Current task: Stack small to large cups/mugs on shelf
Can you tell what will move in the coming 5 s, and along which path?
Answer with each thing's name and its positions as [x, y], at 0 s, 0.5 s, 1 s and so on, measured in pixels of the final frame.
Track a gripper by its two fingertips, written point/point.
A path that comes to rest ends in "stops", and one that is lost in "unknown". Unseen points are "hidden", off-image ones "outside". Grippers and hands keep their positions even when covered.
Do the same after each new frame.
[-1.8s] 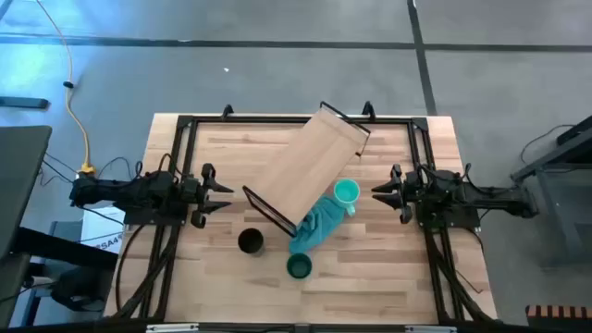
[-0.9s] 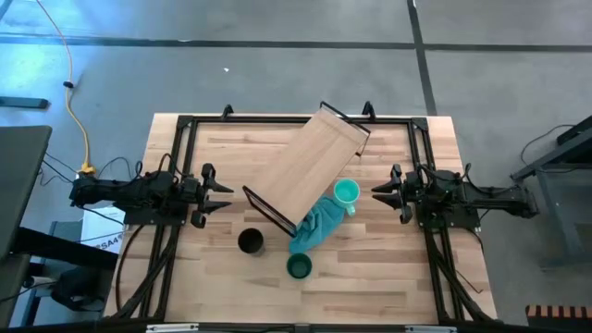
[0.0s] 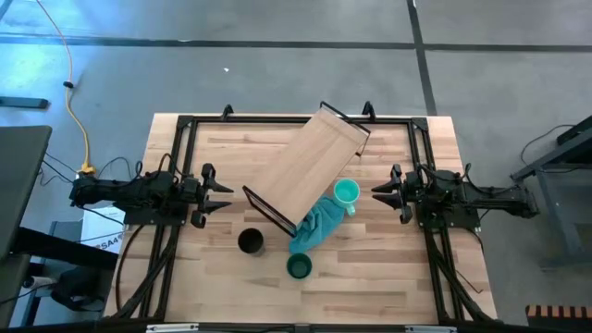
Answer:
robot's left gripper: [234, 193]/[231, 203] [234, 193]/[231, 203] [232, 192]/[229, 200] [231, 191]/[226, 194] [231, 192]/[226, 193] [224, 216]/[217, 219] [228, 219]/[224, 226] [228, 221]/[228, 229] [222, 238]/[225, 243] [223, 230]/[228, 237] [234, 227]/[239, 236]

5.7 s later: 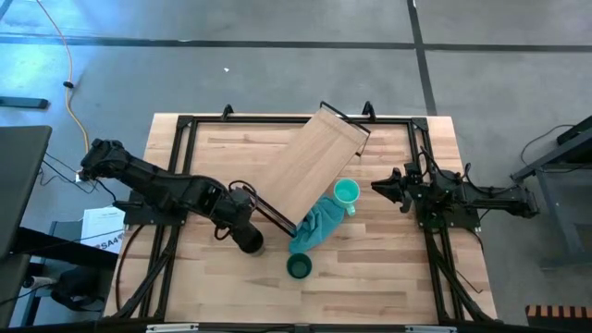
tall dark gray cup: [252, 242] [251, 242] [251, 242] [252, 243] [254, 245] [252, 245] [248, 238] [247, 222] [248, 208] [247, 185] [253, 167]
robot's left gripper: [238, 225]/[245, 231] [240, 227]/[247, 234] [242, 228]/[248, 234] [245, 232]/[246, 232] [246, 232]/[246, 232] [244, 233]/[244, 233] [240, 227]/[240, 227] [231, 208]/[231, 208] [233, 193]/[233, 193] [230, 172]/[230, 172] [231, 155]/[231, 155]

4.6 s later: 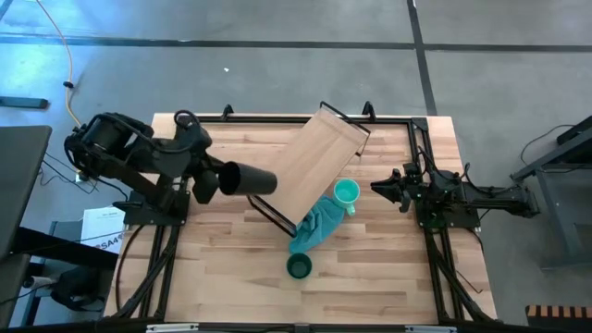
tall dark gray cup: [247, 179] [254, 164] [271, 160] [279, 156] [281, 161] [283, 163] [284, 166] [282, 171] [281, 176] stops
robot's left gripper: [229, 166]/[229, 166] [235, 152]/[235, 152] [254, 147]/[254, 147] [264, 144]/[264, 144] [266, 149]/[266, 149] [266, 150]/[266, 150] [269, 155]/[269, 155] [269, 158]/[269, 158] [269, 163]/[269, 163] [269, 167]/[269, 167] [267, 168]/[267, 168]

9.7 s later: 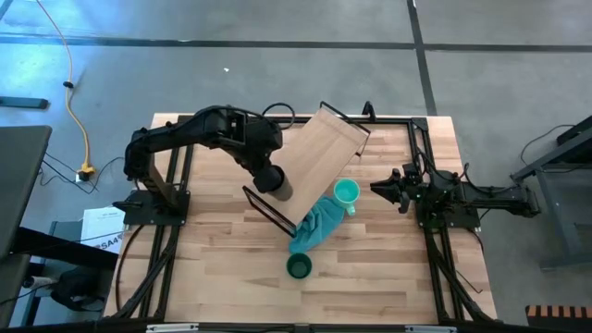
robot's left gripper: [267, 169]/[267, 169] [266, 169]/[266, 169] [268, 168]/[269, 169] [270, 173]/[271, 174] [276, 172]/[277, 173] [277, 169]/[278, 170] [280, 167]/[281, 169] [280, 168]/[281, 169] [280, 168]/[281, 169] [279, 164]/[282, 170] [278, 164]/[284, 173]

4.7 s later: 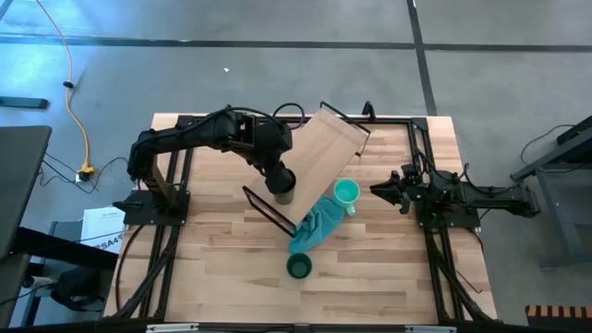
robot's left gripper: [279, 164]/[283, 171] [280, 159]/[285, 169] [277, 160]/[280, 171] [261, 212]/[259, 226] [259, 221]/[259, 236] [260, 232]/[261, 245] [271, 245]/[273, 258] [283, 256]/[284, 269] [277, 261]/[285, 268] [279, 257]/[289, 262] [285, 260]/[294, 265]
robot's right gripper: [371, 191]/[370, 188] [371, 191]/[370, 188] [371, 191]/[370, 188] [371, 192]/[370, 190] [372, 195]/[371, 193] [376, 199]/[373, 196] [381, 208]/[378, 206] stops

